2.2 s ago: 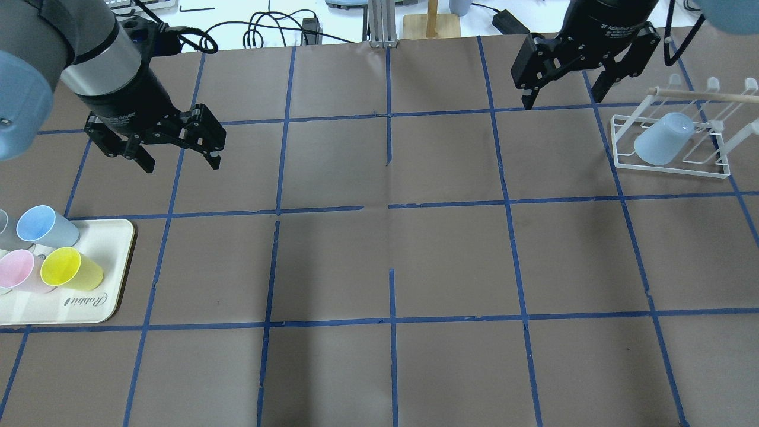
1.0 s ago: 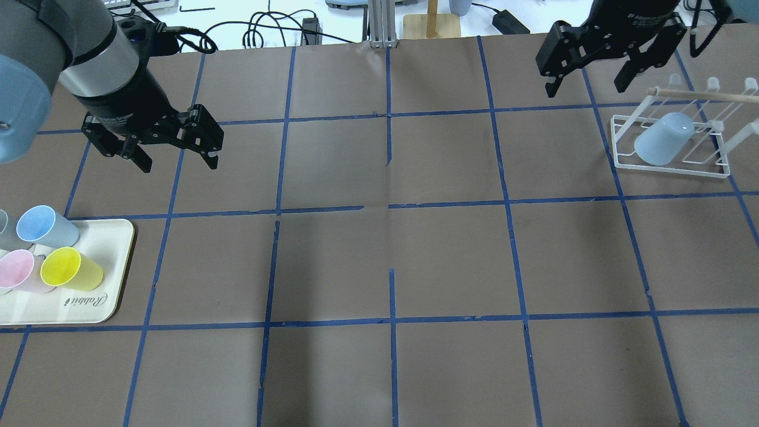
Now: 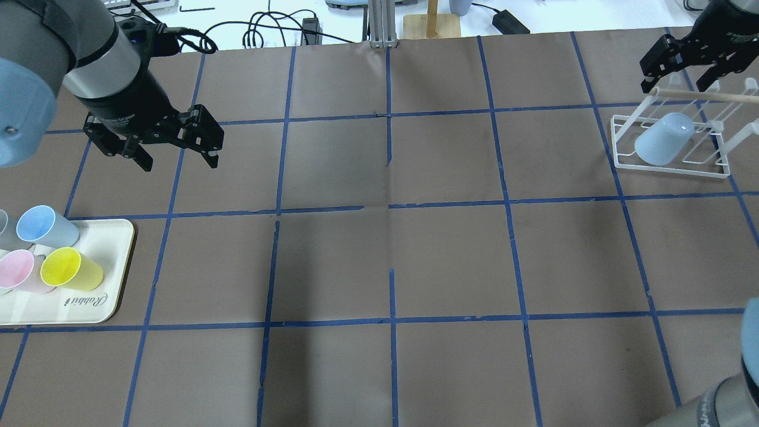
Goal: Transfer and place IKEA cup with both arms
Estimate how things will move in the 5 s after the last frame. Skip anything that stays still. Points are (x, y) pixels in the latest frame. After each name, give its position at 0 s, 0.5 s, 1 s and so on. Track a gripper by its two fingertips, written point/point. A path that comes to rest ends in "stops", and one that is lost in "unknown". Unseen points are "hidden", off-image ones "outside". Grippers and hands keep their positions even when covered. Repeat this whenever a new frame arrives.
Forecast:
light blue cup: (664, 139) (664, 139) (664, 139) (665, 138) (666, 137) (676, 130) (700, 117) (674, 100) (605, 83) (530, 71) (456, 58)
robot's left gripper: (153, 167)/(213, 164) (154, 165)/(213, 162) (152, 165)/(211, 161) (146, 164)/(205, 159) (149, 167)/(208, 162) (150, 170)/(209, 166) (172, 162)/(227, 153) (235, 143)/(280, 120) (302, 104)/(330, 52) (345, 64)/outside (367, 41)/outside
robot's right gripper: (647, 88)/(699, 87) (655, 115)/(703, 115) (650, 128)/(697, 127) (651, 132)/(695, 131) (654, 134)/(688, 133) (663, 125)/(696, 123) (689, 111)/(728, 109) (680, 94)/(718, 95) (599, 69)/(620, 82) (518, 48)/(529, 72) (438, 39)/(451, 65)

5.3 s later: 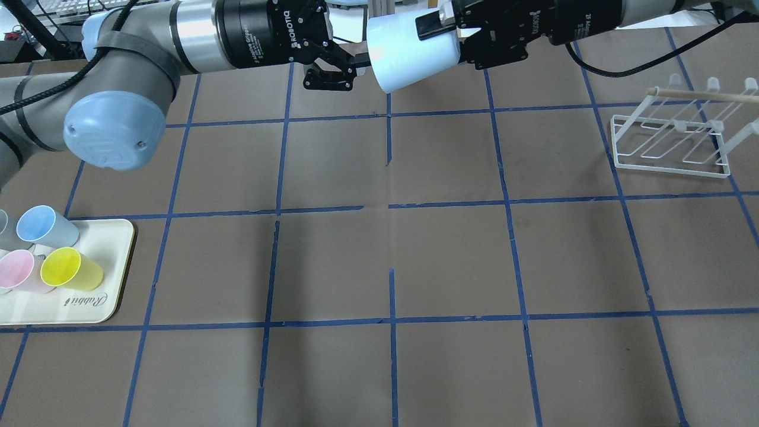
light blue cup: (412, 51) (412, 51) (420, 45) (423, 44) (425, 44) (428, 44) (427, 47) (423, 44) (364, 42) (313, 56) (267, 104)
robot's left gripper: (390, 54)/outside (401, 60)/outside (405, 55)/outside (417, 41)/outside (439, 41)/outside (444, 20)/(444, 6) (443, 17)/(444, 6) (440, 12)/(440, 7) outside (325, 34)/(325, 31) (284, 90)/(285, 88)
robot's right gripper: (417, 31)/(430, 59) (416, 31)/(429, 58) (427, 25)/(438, 53) (429, 23)/(441, 52) (430, 22)/(442, 50) (434, 23)/(447, 51) (439, 19)/(456, 56) (447, 39)/(469, 70) (490, 103)/(524, 116) (545, 129)/(599, 134) (519, 135)/(578, 139)

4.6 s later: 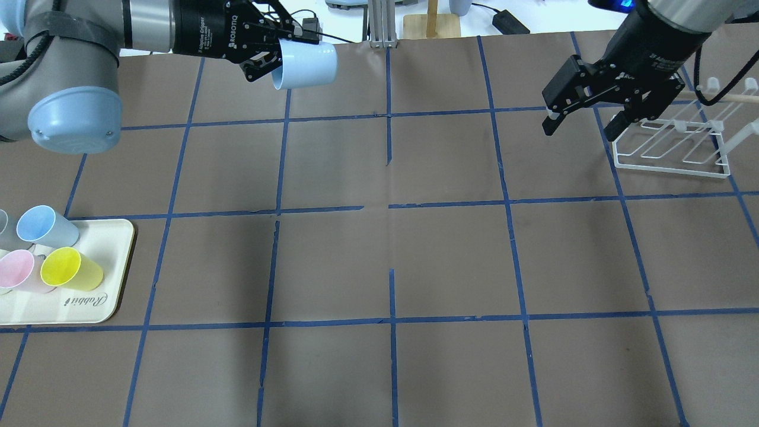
light blue cup: (305, 64) (251, 113) (161, 157) (102, 183) (87, 205) (87, 223) (87, 230) stops
robot's left gripper: (318, 43)/(319, 41) (272, 104)/(273, 103) (186, 153)/(188, 152) (125, 182)/(127, 182) (109, 205)/(111, 205) (108, 223)/(110, 223) (106, 226)/(108, 226) (99, 231)/(104, 231) (76, 221)/(113, 222) (80, 165)/(126, 169) (128, 127)/(184, 132)
robot's right gripper: (547, 130)/(603, 136) (514, 134)/(573, 138) (513, 105)/(576, 110) (526, 101)/(591, 106) stops

